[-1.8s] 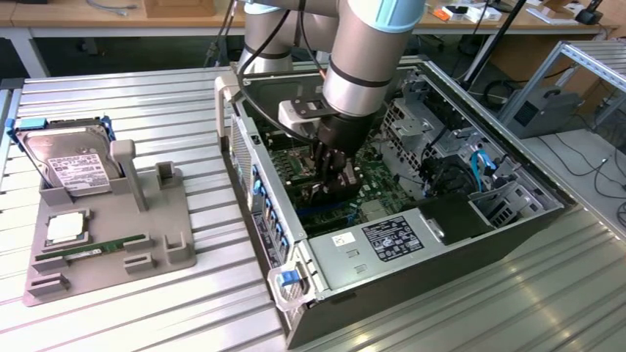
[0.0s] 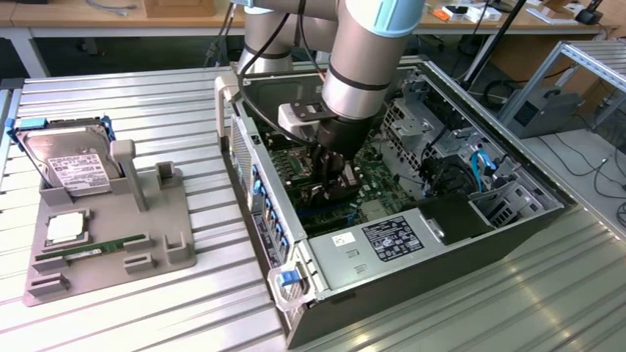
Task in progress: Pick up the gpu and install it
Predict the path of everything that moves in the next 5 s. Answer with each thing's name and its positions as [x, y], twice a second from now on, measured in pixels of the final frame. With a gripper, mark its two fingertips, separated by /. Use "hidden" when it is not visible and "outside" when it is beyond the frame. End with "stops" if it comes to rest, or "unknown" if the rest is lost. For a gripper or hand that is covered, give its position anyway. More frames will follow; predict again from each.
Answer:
gripper: [315, 187]/[322, 201] [315, 182]/[324, 199] [321, 166]/[328, 179] [326, 166]/[327, 167] [340, 164]/[340, 164] [355, 162]/[355, 163] [365, 161]/[365, 161] [365, 161]/[365, 161] [348, 165]/[348, 166] [329, 173]/[329, 174] [312, 180]/[313, 181]

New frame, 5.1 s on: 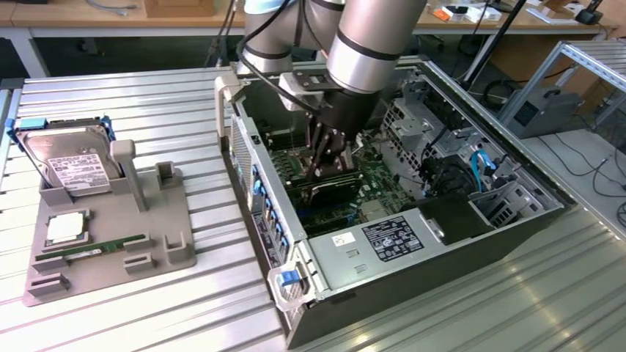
gripper: [311, 181]/[311, 182] [307, 184]/[307, 184] [304, 184]/[305, 184] [302, 184]/[302, 184] [301, 186]/[302, 186] [301, 187]/[301, 187] stops

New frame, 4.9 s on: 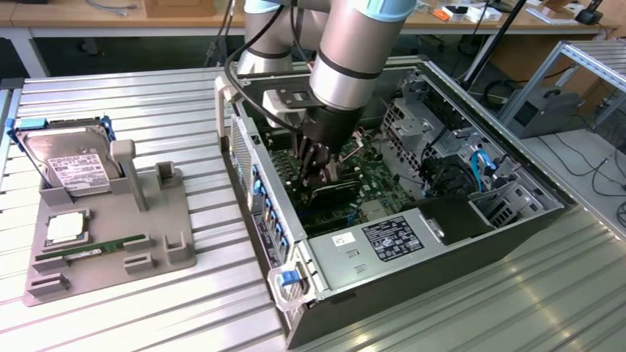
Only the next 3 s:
gripper: [300, 192]/[300, 193] [306, 185]/[306, 185] [325, 179]/[326, 179] [347, 171]/[347, 172] [364, 165]/[364, 166] [369, 158]/[370, 158] [374, 152]/[374, 153]

